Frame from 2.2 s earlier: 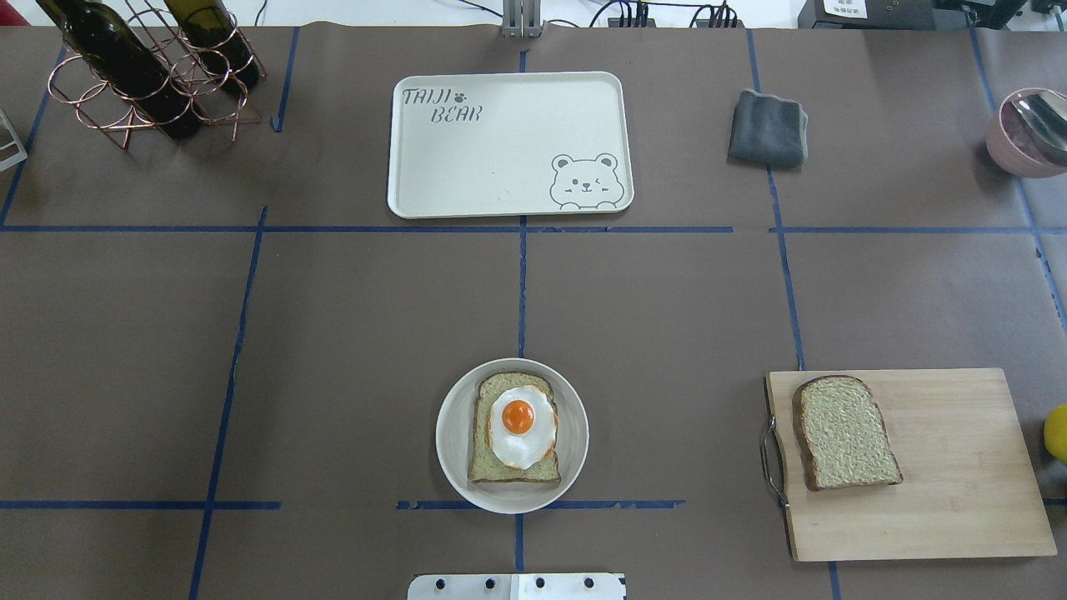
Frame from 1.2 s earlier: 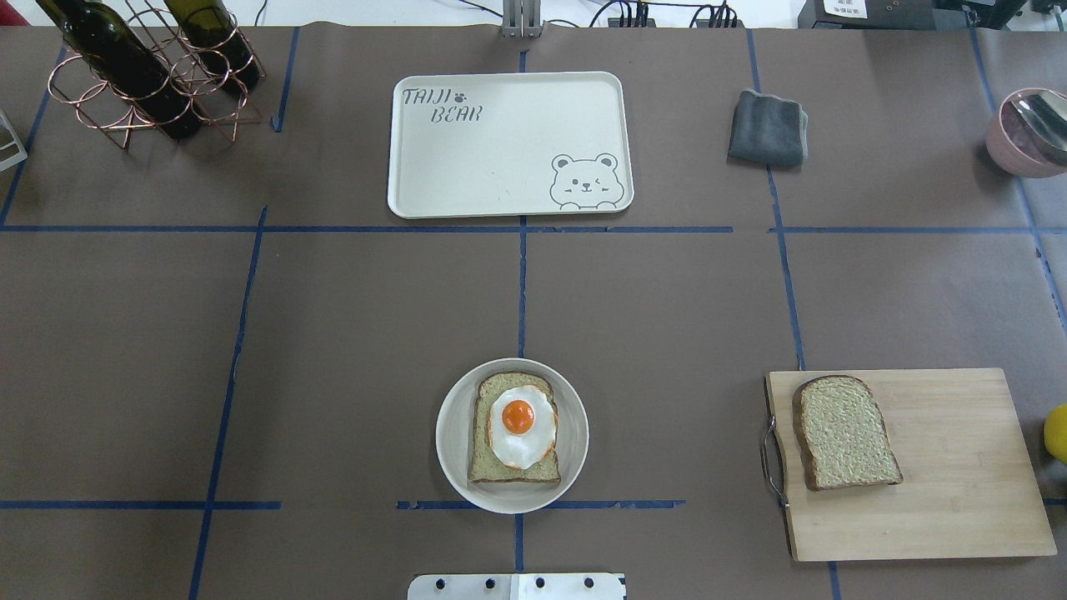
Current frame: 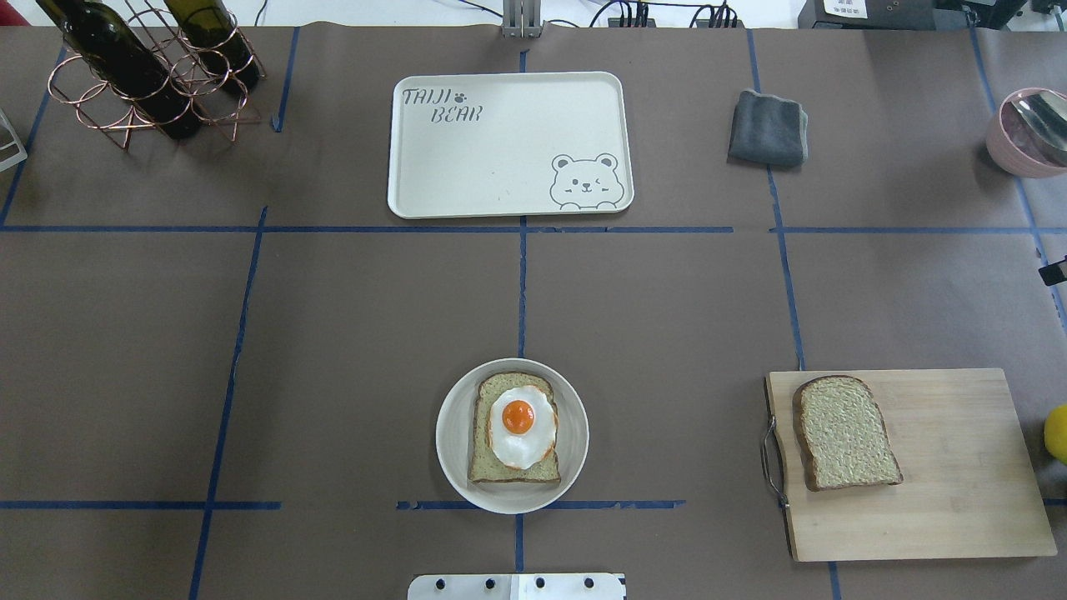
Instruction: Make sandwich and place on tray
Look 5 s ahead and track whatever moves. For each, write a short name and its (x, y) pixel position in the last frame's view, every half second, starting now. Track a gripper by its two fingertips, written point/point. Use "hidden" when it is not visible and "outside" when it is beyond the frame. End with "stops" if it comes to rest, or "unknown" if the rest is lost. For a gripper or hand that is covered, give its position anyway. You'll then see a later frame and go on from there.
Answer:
robot's right gripper: (1044, 279)/outside (961, 292)/(1012, 282) (885, 337)/(932, 331) (868, 376)/(898, 371) (864, 400)/(890, 393) (868, 411)/(890, 405) (862, 411)/(884, 405) (859, 414)/(879, 408) (862, 414)/(872, 411) (867, 408)/(869, 407) (855, 404)/(856, 403)

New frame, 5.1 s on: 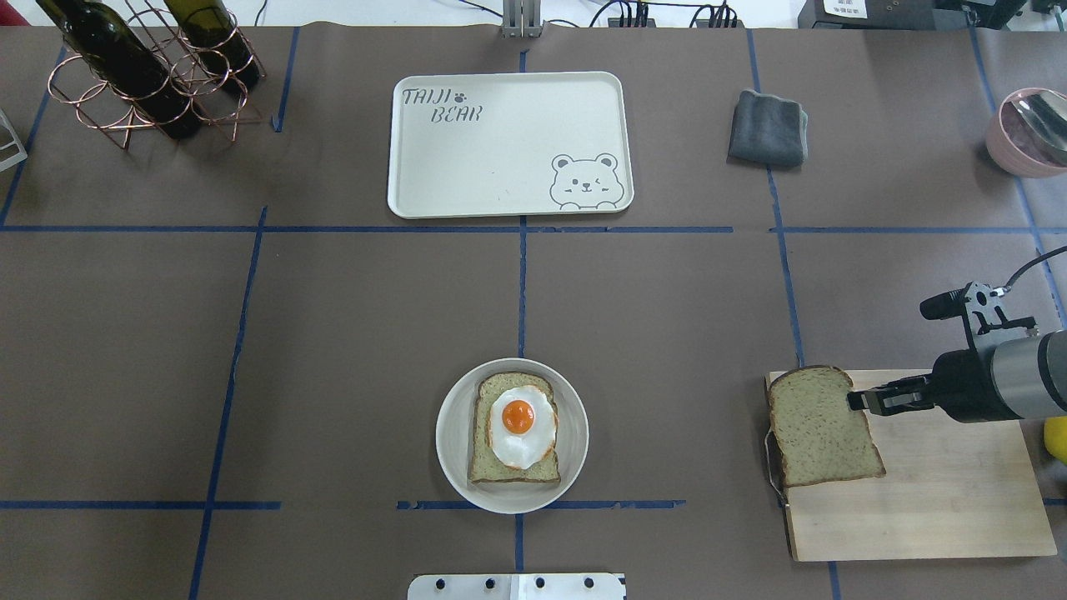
bread slice: (824, 427) (734, 392) (621, 377) (556, 411) (518, 428) stops
robot's right gripper: (847, 401)/(849, 400) (763, 366)/(765, 366) (622, 363)/(624, 362) (547, 404)/(549, 404) (547, 407)/(549, 406) (548, 402)/(550, 401) (540, 400)/(561, 398) (539, 383)/(600, 378) (619, 320)/(680, 307) (772, 267)/(827, 242) (996, 276)/(1045, 243)

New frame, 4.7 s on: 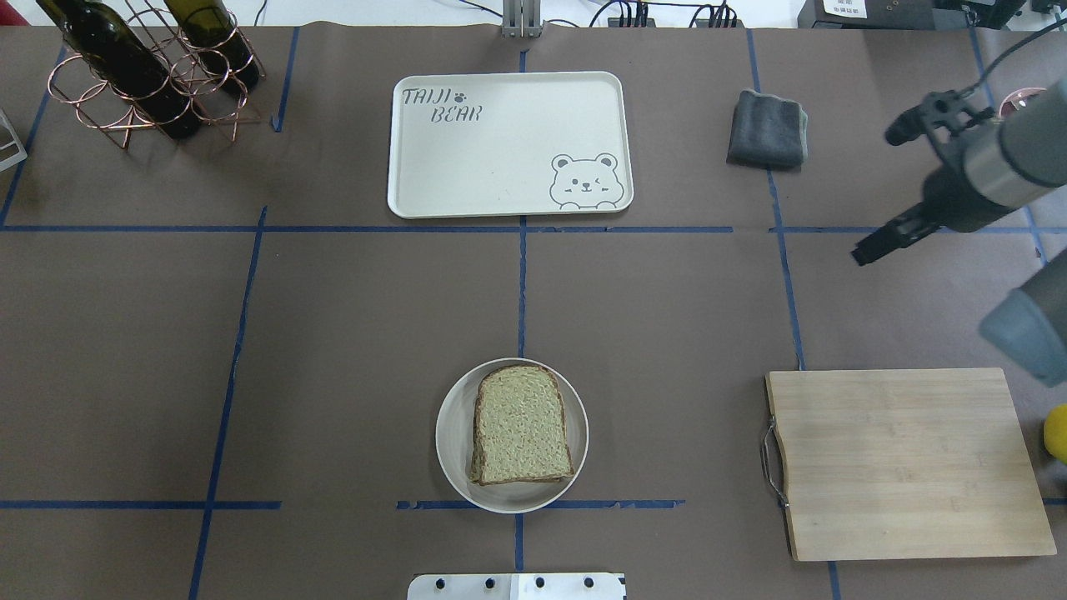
robot's left gripper: outside outside outside/(12, 206) (151, 254)/(198, 258) (305, 346)/(360, 340) (373, 404)/(415, 399) (410, 421)/(444, 418) (433, 436)/(463, 434) (438, 436)/(460, 435) (440, 438)/(456, 437) (448, 437)/(451, 437)
robot's right gripper: (852, 260)/(904, 232) outside outside outside outside stops

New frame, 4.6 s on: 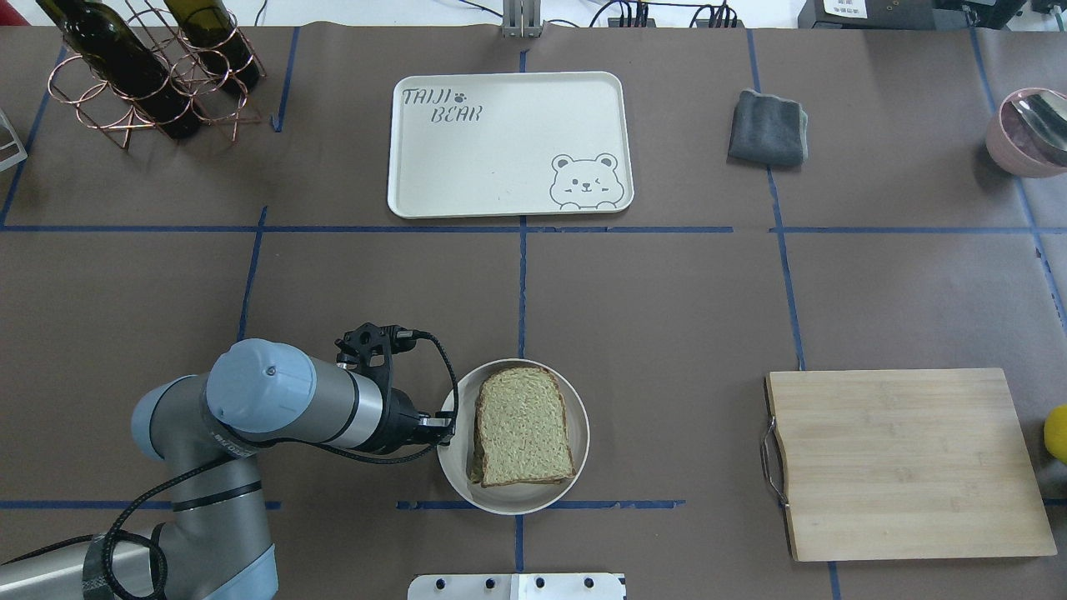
bread slice: (523, 425) (528, 422) (530, 412) (503, 297) (512, 217) (521, 153) (526, 125) stops
round white plate: (514, 437) (517, 433) (518, 422) (493, 310) (500, 231) (508, 165) (512, 137) stops
bread slice: (515, 432) (519, 428) (522, 417) (496, 305) (504, 227) (513, 163) (517, 135) stops
robot's left gripper: (443, 438)/(453, 437) (449, 437)/(451, 437) (442, 405)/(445, 404) (421, 315)/(423, 315) (435, 216)/(438, 215) (452, 155)/(454, 154) (451, 146)/(453, 145) (446, 143)/(450, 142) (432, 135)/(475, 126) (435, 117)/(489, 108) (356, 147)/(414, 145)

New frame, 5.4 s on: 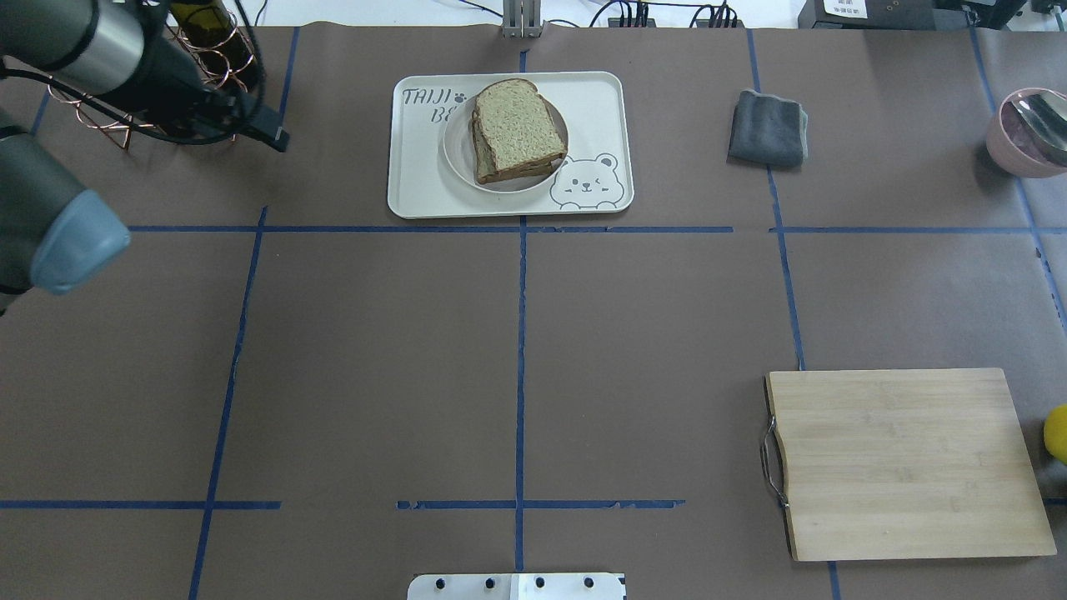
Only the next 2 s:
robot's left gripper: (221, 136)/(282, 147) outside/(43, 187) outside outside outside

